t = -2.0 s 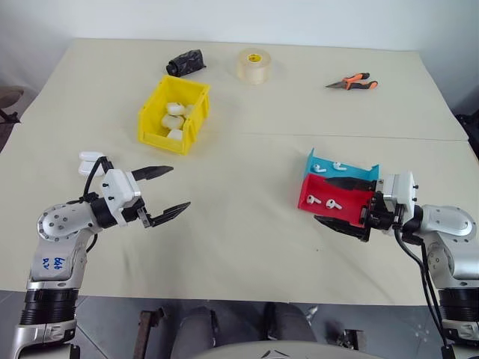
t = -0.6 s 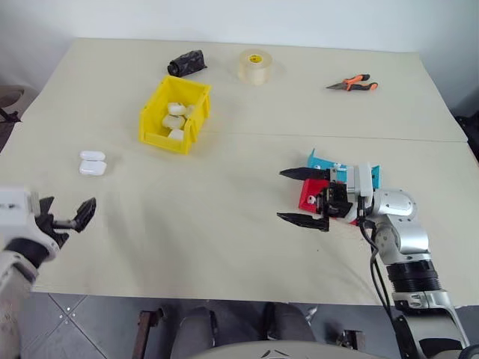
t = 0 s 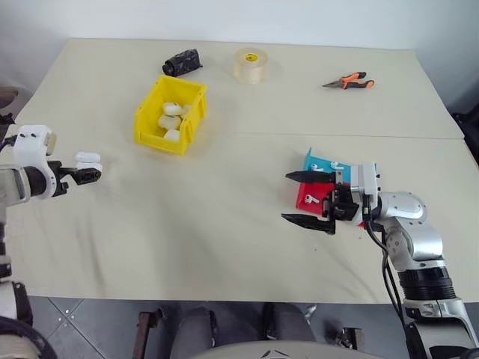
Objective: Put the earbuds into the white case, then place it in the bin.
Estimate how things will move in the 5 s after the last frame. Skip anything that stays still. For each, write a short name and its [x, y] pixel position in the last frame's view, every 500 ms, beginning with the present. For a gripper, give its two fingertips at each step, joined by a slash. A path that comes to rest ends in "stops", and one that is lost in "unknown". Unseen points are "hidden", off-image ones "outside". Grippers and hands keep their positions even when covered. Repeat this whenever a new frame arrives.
white earbud case: [88, 164] [88, 168] [88, 172] [91, 159] [185, 158] [176, 194] [168, 203] [171, 202] [171, 206] [195, 182] [258, 193]
white earbud: hidden hidden hidden [327, 203] [332, 204] [335, 205] [334, 204] [335, 205] stops
white earbud: [316, 168] [313, 167] [311, 167] [312, 167] [318, 169] [321, 170] [319, 169] [322, 170] [322, 170] stops
red bin: [334, 199] [331, 198] [329, 197] [331, 198] [336, 199] [339, 201] [337, 200] [339, 201] [339, 201] [343, 202] [344, 203]
blue bin: [339, 171] [336, 170] [334, 170] [335, 171] [341, 172] [344, 173] [342, 172] [345, 173] [345, 174] [347, 174] [349, 175]
left gripper: [90, 165]/[101, 174] [89, 168]/[104, 176] [89, 170]/[107, 177] [91, 154]/[115, 165] [189, 143]/[204, 171] [179, 180]/[188, 207] [165, 192]/[172, 224] [166, 191]/[172, 223] [168, 195]/[173, 221] [194, 168]/[203, 202] [265, 174]/[269, 217]
right gripper: [285, 176]/[281, 215] [287, 177]/[282, 216] [288, 178]/[283, 217] [291, 179]/[285, 218] [309, 183]/[301, 221] [318, 189]/[309, 229] [315, 190]/[308, 232] [309, 190]/[302, 231] [305, 192]/[300, 233] [323, 188]/[315, 227] [377, 202]/[370, 239]

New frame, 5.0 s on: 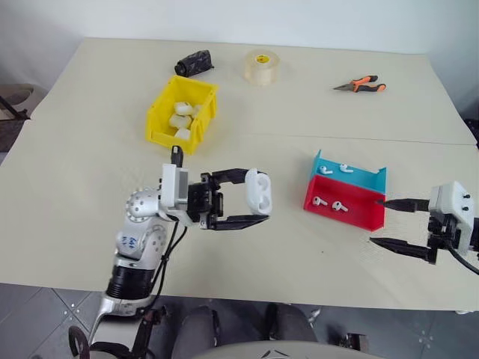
white earbud case: [258, 193] [273, 210] [277, 215] [278, 217] [278, 216] [278, 216] [273, 212] stops
white earbud: [320, 201] [320, 201] [322, 196] [320, 191] [317, 188] [316, 184] [318, 185] stops
white earbud: [339, 206] [339, 206] [342, 201] [339, 197] [335, 194] [332, 194] [339, 197] [341, 199] hidden hidden [350, 199]
white earbud: [345, 168] [345, 168] [345, 161] [342, 156] [339, 154] hidden [342, 153] stops
white earbud: [326, 171] [326, 171] [325, 164] [323, 159] [320, 157] [321, 155] stops
red bin: [344, 203] [344, 203] [348, 194] [345, 189] [342, 186] stops
blue bin: [349, 175] [349, 175] [349, 166] [347, 161] [344, 159] [344, 157] stops
left gripper: [265, 174]/[269, 217] [277, 192]/[281, 234] [283, 197]/[285, 238] [284, 199]/[285, 240] [285, 198]/[286, 239] [285, 198]/[286, 239] [279, 194]/[280, 235] stops
right gripper: [377, 202]/[370, 239] [352, 191]/[342, 222] [347, 187]/[334, 212] [339, 190]/[332, 205] [335, 188]/[329, 202] [331, 189]/[326, 198] [350, 193]/[346, 203] [338, 188]/[335, 198] [337, 191]/[332, 200] [341, 191]/[338, 201] [345, 188]/[338, 207]

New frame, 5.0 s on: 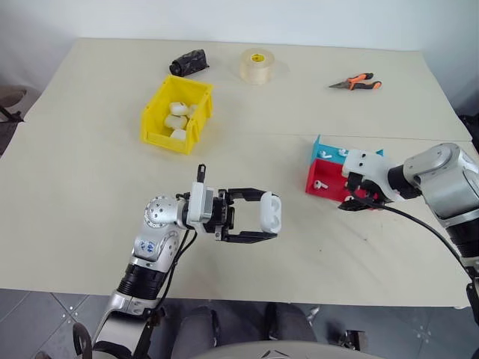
white earbud case: [271, 213] [271, 213] [271, 214] [270, 213] [269, 212] [269, 211] [268, 211] [268, 211] [268, 209] [268, 209] [264, 205]
white earbud: [320, 185] [320, 185] [320, 182] [320, 182] [320, 182] [320, 182] [317, 180] [315, 179] [315, 179] [315, 179] [308, 170]
white earbud: [350, 199] [350, 200] [335, 191] [335, 192] [335, 192] [335, 192] [332, 191] [330, 190] stops
white earbud: hidden hidden [321, 192] [312, 192] [311, 192] [311, 191] [308, 191] [306, 191] stops
left gripper: [276, 195]/[277, 236] [276, 195]/[277, 236] [276, 196]/[277, 236] [275, 195]/[276, 235] [274, 194]/[276, 234] [273, 193]/[275, 233] [273, 194]/[275, 233] [273, 194]/[275, 233] [272, 192]/[275, 232] [272, 191]/[275, 231] [269, 188]/[271, 227]
right gripper: [345, 188]/[338, 207] [350, 188]/[344, 209] [350, 194]/[347, 200] [342, 185]/[337, 198] [332, 175]/[324, 194] [322, 165]/[312, 191] [318, 172]/[314, 185] [315, 173]/[312, 184] [314, 175]/[311, 182] [314, 175]/[311, 182] [308, 163]/[304, 174]

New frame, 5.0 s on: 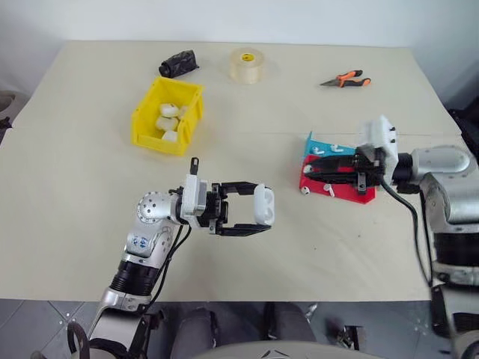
white earbud case: [264, 205] [262, 201] [267, 184] [266, 185] [266, 181] [269, 195] [251, 203] [250, 201] [263, 207] stops
white earbud: [308, 170] [295, 150] [278, 165] [272, 169] [275, 173] [274, 185] [255, 195] [254, 194] [266, 199] stops
white earbud: [329, 189] hidden hidden hidden hidden hidden [337, 192] [334, 191] [335, 191] [330, 198] [325, 205]
white earbud: [305, 190] [308, 191] hidden hidden hidden [308, 191] [313, 192] [310, 191] [311, 192] [308, 202] [305, 212]
white earbud: [336, 149] [340, 150] [339, 150] [339, 150] [339, 150] [341, 150] [346, 152] [342, 150] [343, 150] [337, 156] [332, 161]
white earbud: [317, 151] hidden [320, 152] [320, 152] [320, 152] [322, 153] [326, 153] [323, 153] [324, 153] [318, 158] [311, 164]
red bin: [338, 179] [340, 180] [340, 180] [340, 180] [340, 180] [341, 180] [346, 182] [343, 181] [344, 181] [338, 187] [333, 194]
blue bin: [340, 152] [342, 153] [342, 153] [342, 153] [342, 153] [344, 154] [349, 156] [345, 154] [346, 155] [340, 160] [335, 166]
left gripper: [269, 188]/[271, 227] [266, 185]/[269, 224] [268, 173]/[276, 206] [267, 174]/[275, 208] [266, 171]/[276, 204] [271, 180]/[277, 219] [253, 188]/[259, 224] [251, 187]/[258, 222] [266, 191]/[270, 228] stops
right gripper: [308, 163]/[304, 174] [295, 140]/[289, 152] [278, 156]/[272, 168] [272, 159]/[266, 172] [275, 164]/[271, 177] [274, 162]/[269, 191] [336, 170]/[326, 207] [363, 167]/[345, 198] [356, 123]/[343, 152] [342, 134]/[333, 161] [329, 144]/[323, 171]

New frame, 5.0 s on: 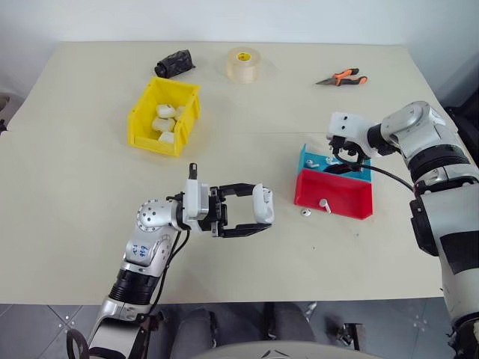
white earbud case: [263, 204] [264, 201] [264, 200] [265, 199] [263, 197] [260, 194] [264, 182] [267, 181] [269, 182] [249, 185] [255, 196]
white earbud: [267, 196] [268, 193] [269, 192] [269, 191] [268, 189] [264, 185] [268, 174] [271, 173] [273, 174] [254, 179] hidden
white earbud: [332, 161] [332, 161] [331, 161] [331, 162] [327, 160] [317, 157] [283, 179] [276, 179] [275, 183] [256, 192] hidden
white earbud: [311, 164] [312, 165] [312, 165] [312, 165] [313, 165] [317, 166] [323, 168] [323, 168] [323, 168] [322, 167] hidden
red bin: [333, 194] [333, 194] [333, 194] [333, 194] [334, 195] [338, 197] [343, 198] stops
blue bin: [335, 166] [335, 167] [335, 167] [335, 167] [337, 167] [340, 168] [346, 170] stops
left gripper: [266, 188]/[272, 225] [266, 186]/[272, 222] [267, 185]/[273, 221] [267, 184]/[274, 220] [266, 182]/[272, 218] [262, 179]/[269, 215] [265, 168]/[273, 203] [269, 168]/[278, 202] [270, 171]/[278, 203] [251, 172]/[255, 203] [256, 182]/[260, 212]
right gripper: [329, 144]/[323, 171] [330, 149]/[325, 171] [329, 155]/[326, 168] [329, 157]/[327, 166] [325, 156]/[323, 165] [316, 153]/[313, 162] [280, 172]/[279, 183] [273, 173]/[272, 183] [274, 177]/[272, 187] [288, 184]/[285, 203] [249, 197]/[248, 202]

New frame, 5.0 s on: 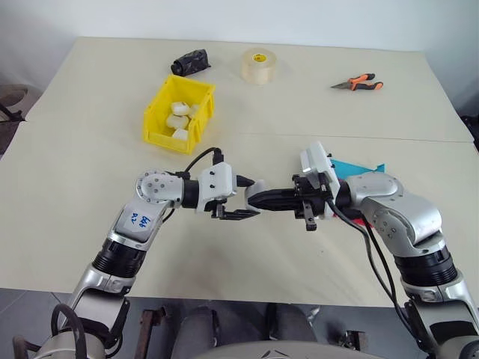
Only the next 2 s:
white earbud case: [255, 196] [237, 187] [139, 159] [152, 143] [165, 127]
white earbud: hidden hidden [336, 212] [331, 209] [327, 206]
left gripper: [256, 182]/[260, 212] [235, 173]/[244, 203] [127, 154]/[156, 165] [143, 145]/[169, 164] [159, 136]/[182, 163]
right gripper: [249, 197]/[248, 202] [287, 202]/[286, 207] [299, 150]/[281, 182] [302, 154]/[284, 186] [304, 158]/[286, 189]

